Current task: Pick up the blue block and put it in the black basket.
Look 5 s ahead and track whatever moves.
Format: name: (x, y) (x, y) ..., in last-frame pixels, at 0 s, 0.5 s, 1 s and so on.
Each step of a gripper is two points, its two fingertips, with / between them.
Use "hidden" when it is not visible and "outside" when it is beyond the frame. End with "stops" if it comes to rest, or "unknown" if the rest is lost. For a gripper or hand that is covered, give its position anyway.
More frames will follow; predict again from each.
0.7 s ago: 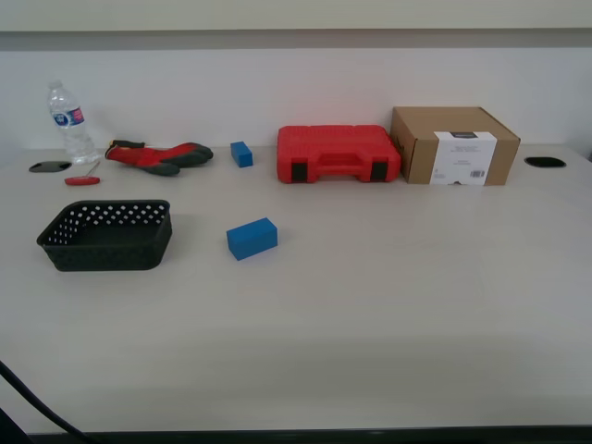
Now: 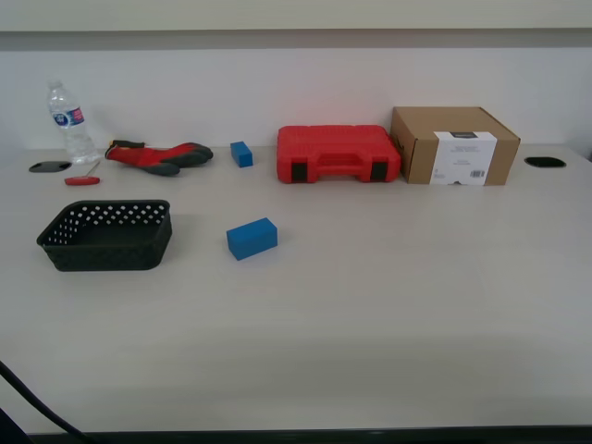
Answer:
blue block: (252, 239) (252, 239) (252, 239) (252, 239) (252, 239) (252, 239) (253, 228) (180, 167) (109, 213) (118, 230) (111, 203)
robot's left gripper: outside (178, 60)/(178, 60) (276, 199)/(276, 199) (254, 236)/(255, 237) (229, 203)/(250, 227) (234, 246)/(250, 265) (241, 243)/(251, 252) (165, 170)/(178, 182) (100, 194)/(118, 202) (101, 248)/(110, 261) (102, 227)/(115, 240)

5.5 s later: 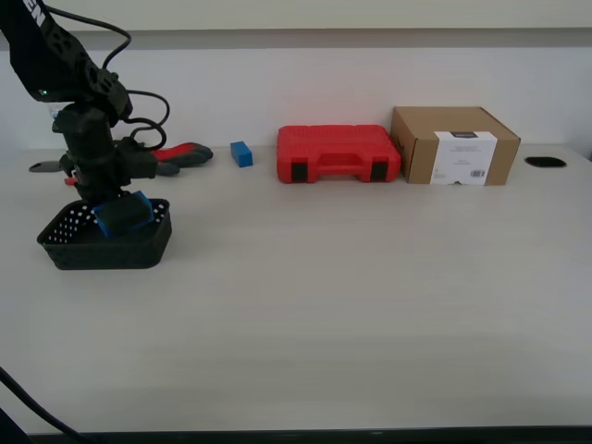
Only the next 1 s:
blue block: (123, 214) (129, 231) (130, 235)
robot's left gripper: (113, 224)/(122, 236) (99, 218)/(129, 239) (118, 229)/(118, 229)

